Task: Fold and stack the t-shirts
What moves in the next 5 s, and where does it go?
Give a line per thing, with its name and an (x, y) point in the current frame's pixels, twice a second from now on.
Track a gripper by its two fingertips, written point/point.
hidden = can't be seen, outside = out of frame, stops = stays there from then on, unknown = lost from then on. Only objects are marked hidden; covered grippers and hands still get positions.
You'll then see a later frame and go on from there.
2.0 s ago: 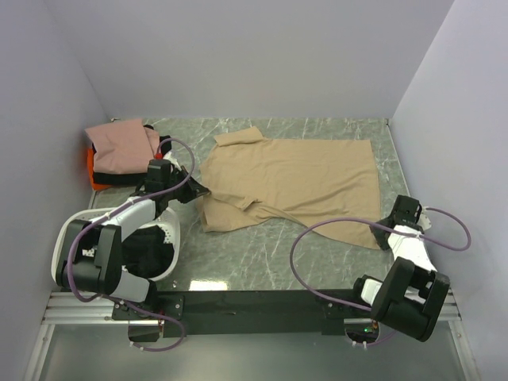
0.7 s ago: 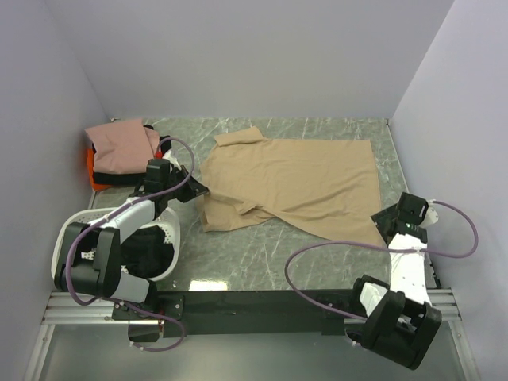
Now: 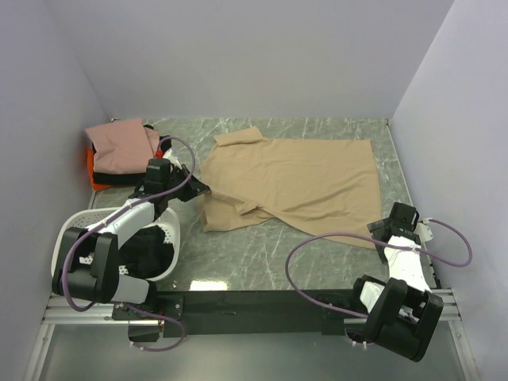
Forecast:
robot's left gripper: (208, 188)/(208, 188) (208, 188)/(208, 188) (208, 188)/(208, 188) (213, 191)/(213, 191) (202, 201)/(202, 201) (208, 205)/(208, 205) (221, 174)/(221, 174) (226, 161)/(226, 161) (221, 166)/(221, 166) (221, 163)/(221, 163) (211, 152)/(220, 147)
robot's right gripper: (373, 233)/(381, 253) (380, 242)/(381, 244) (384, 237)/(384, 237) (394, 221)/(394, 221) (403, 215)/(403, 215) (400, 211)/(400, 211) (389, 205)/(389, 205) (385, 196)/(385, 196) (383, 195)/(383, 195) (385, 195)/(385, 195) (382, 181)/(394, 194)

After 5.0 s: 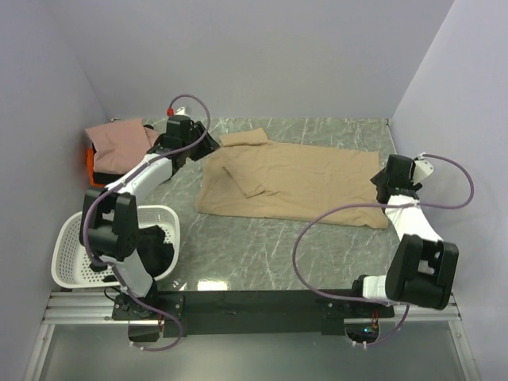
tan t-shirt: (290, 181) (290, 181) (290, 181) (285, 186) (283, 189) stops
robot's left gripper: (210, 151)/(219, 146) (224, 192)/(234, 188) (222, 207)/(231, 204) (219, 219)/(227, 216) (214, 224)/(223, 220) (214, 225)/(223, 221) (212, 227)/(221, 223) stops
robot's right gripper: (382, 181)/(394, 194) (349, 188)/(363, 197) (307, 187)/(321, 192) (252, 185)/(262, 185) (238, 204)/(247, 201) (238, 207)/(247, 204) (237, 210)/(246, 208) (234, 214)/(242, 211) (236, 203)/(236, 203) (253, 187)/(253, 187) (259, 192)/(272, 191)

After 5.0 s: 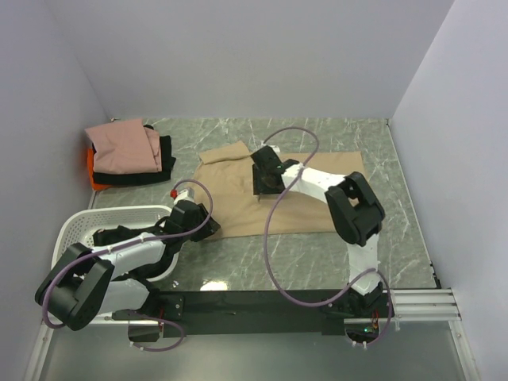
robot's left gripper: (210, 230)/(219, 226) (213, 216)/(222, 212) (220, 214)/(229, 211) stops
robot's right gripper: (259, 192)/(272, 191) (325, 192)/(340, 197) (351, 197)/(365, 205) (357, 196)/(371, 203) (367, 196)/(367, 196) (365, 196)/(372, 199) (366, 197)/(371, 201) (367, 201)/(367, 201) (371, 200)/(371, 200) stops

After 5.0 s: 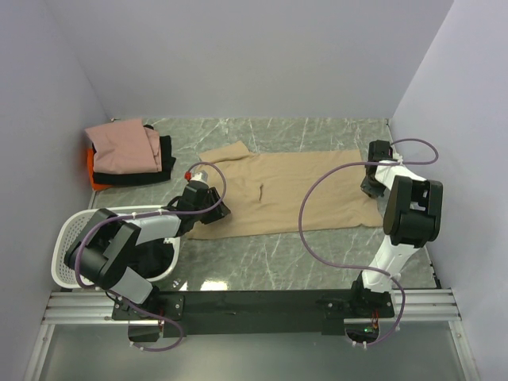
tan t-shirt: (280, 191) (280, 191) (280, 192) (280, 192) (279, 196) (277, 201) (274, 208) stops
robot's left gripper: (220, 214)/(229, 211) (214, 209)/(224, 205) (225, 200)/(235, 197) (224, 206)/(234, 203) (223, 208)/(232, 205) (218, 214)/(227, 210) (219, 223)/(229, 220) (219, 167)/(230, 163) (185, 167)/(194, 162) (190, 172)/(198, 167) (196, 170)/(199, 168)
robot's right gripper: (372, 196)/(373, 196) (355, 176)/(369, 182) (296, 194)/(310, 197) (290, 201)/(303, 204) (289, 204)/(302, 208) (292, 212)/(305, 216) (295, 218)/(308, 222) (297, 196)/(312, 200) (294, 204)/(309, 206) (294, 207)/(308, 209) (295, 203)/(310, 205)

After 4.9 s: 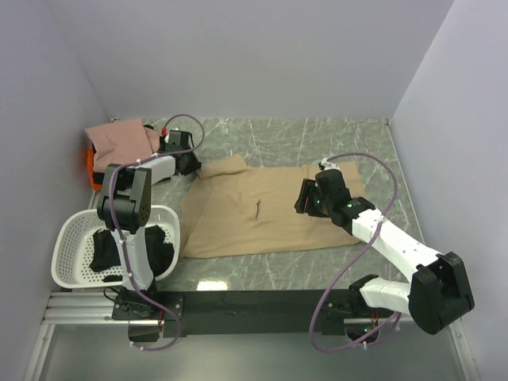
tan t-shirt: (274, 208) (274, 208) (274, 208) (274, 208) (274, 208) (274, 208) (274, 209) (276, 211) (276, 214) (276, 218) (275, 222)
robot's left gripper: (195, 170)/(200, 167) (199, 170)/(199, 170) (202, 159)/(202, 159) (204, 163)/(204, 163) (203, 158)/(203, 158) (204, 158)/(204, 158) (206, 156)/(206, 156) (200, 167)/(200, 167) (187, 182)/(187, 182) (182, 196)/(182, 196) (184, 205)/(184, 205)
robot's right gripper: (295, 205)/(310, 208) (310, 165)/(324, 170) (335, 158)/(348, 164) (349, 160)/(361, 166) (353, 161)/(359, 164) (355, 163)/(355, 163) (351, 167)/(351, 167) (355, 172)/(355, 172) (363, 185)/(363, 185) (371, 196)/(371, 196) (377, 202)/(377, 202)

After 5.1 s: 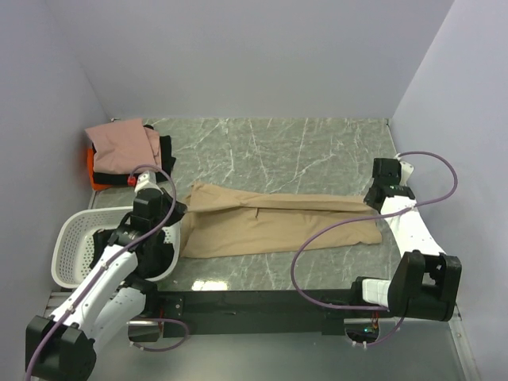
robot's left gripper: (184, 206)/(184, 206) (178, 214)/(184, 210) (193, 200)/(200, 196) (192, 195)/(199, 191) (195, 191)/(201, 187) stops
robot's right gripper: (377, 204)/(377, 204) (377, 198)/(393, 209) (303, 187)/(319, 190) (224, 189)/(237, 187) (219, 198)/(228, 196) (223, 203)/(225, 203) (226, 212)/(226, 212) (227, 226)/(227, 226) (239, 229)/(244, 226) (235, 215)/(243, 212) (216, 207)/(223, 204)

